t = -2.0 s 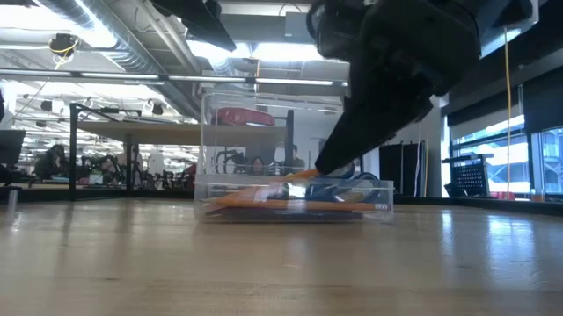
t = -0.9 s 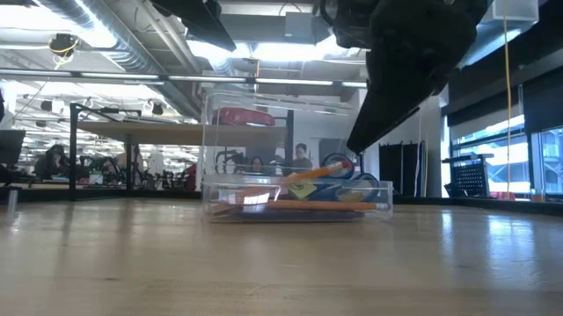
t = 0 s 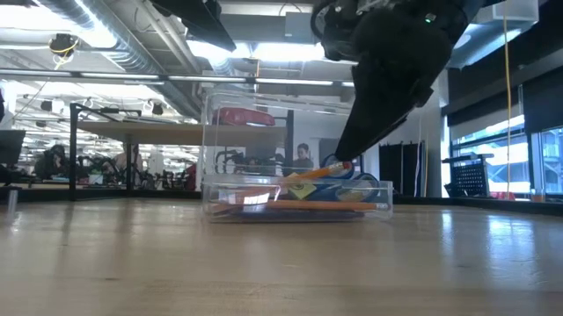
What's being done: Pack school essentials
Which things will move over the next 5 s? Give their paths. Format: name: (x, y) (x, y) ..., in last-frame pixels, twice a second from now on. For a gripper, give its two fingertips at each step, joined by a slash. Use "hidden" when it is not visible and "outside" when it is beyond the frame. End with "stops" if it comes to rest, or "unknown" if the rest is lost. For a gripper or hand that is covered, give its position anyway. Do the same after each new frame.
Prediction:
clear plastic pencil box: (292, 170) (292, 170) (292, 170) (280, 170) (268, 169) (258, 169) stops
orange pencil: (281, 183) (281, 183) (281, 183) (272, 181) (264, 178) (257, 176) (258, 180) (258, 184) stops
orange pencil: (302, 205) (302, 205) (302, 205) (296, 205) (290, 205) (285, 205) stops
blue-handled scissors: (334, 184) (334, 184) (334, 184) (324, 184) (313, 184) (304, 184) stops
yellow eraser: (299, 186) (299, 186) (299, 186) (294, 186) (290, 185) (286, 185) stops
robot's left gripper: (235, 51)/(218, 33) (235, 51)/(218, 33) (235, 51)/(218, 33) (235, 51)/(218, 33) (235, 51)/(218, 33) (235, 51)/(218, 33) (235, 51)/(218, 33) (234, 52)/(219, 32) (234, 52)/(219, 32) (228, 62)/(220, 43) (216, 82)/(202, 62)
robot's right gripper: (338, 158)/(341, 160) (336, 176)/(339, 177) (333, 176)/(334, 176) (335, 177)/(336, 177) (333, 156)/(332, 156) (325, 155)/(322, 154) (324, 156)/(320, 155) (321, 155)/(314, 151) (354, 133)/(343, 134) (311, 55)/(307, 59) (283, 85)/(283, 87)

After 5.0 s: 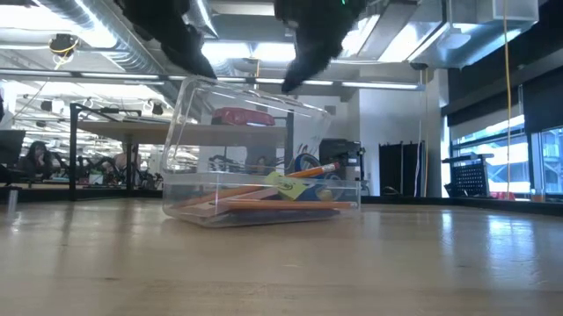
clear plastic pencil box: (258, 169) (262, 174) (266, 189) stops
orange pencil: (285, 205) (288, 205) (285, 193) (282, 193) (280, 193) (281, 192) (285, 193) (283, 192) stops
blue-handled scissors: (304, 184) (307, 185) (301, 198) (296, 199) stops
yellow eraser: (285, 185) (287, 185) (276, 184) (271, 184) (267, 183) (269, 183) (274, 183) (272, 183) stops
robot's left gripper: (216, 82)/(202, 62) (214, 107)/(202, 90) (213, 108)/(201, 92) (214, 107)/(202, 91) (235, 128)/(211, 117) (237, 170)/(216, 175) (236, 173)/(214, 180) (236, 173)/(214, 180) (231, 142)/(207, 139) (228, 55)/(207, 18) outside
robot's right gripper: (283, 85)/(283, 87) (303, 123)/(301, 125) (329, 168)/(325, 168) (329, 170)/(326, 171) (325, 172)/(323, 173) (325, 170)/(322, 172) (325, 134)/(320, 137) (345, 189)/(340, 189) (338, 131)/(334, 135) (347, 25)/(342, 36) outside

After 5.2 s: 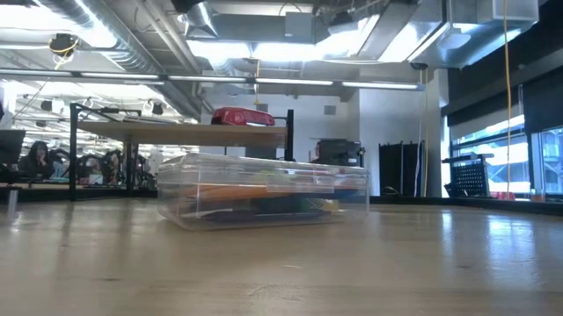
robot's left gripper: outside outside outside (131, 8)/outside (139, 28)/outside (149, 67)/(126, 31) (151, 75)/(127, 47) (151, 74)/(125, 48) (152, 80)/(137, 58) (148, 75)/(142, 67) (147, 74)/(143, 69)
robot's right gripper: outside outside outside outside (477, 4)/(477, 5) (460, 47)/(459, 48) (458, 67)/(457, 68) stops

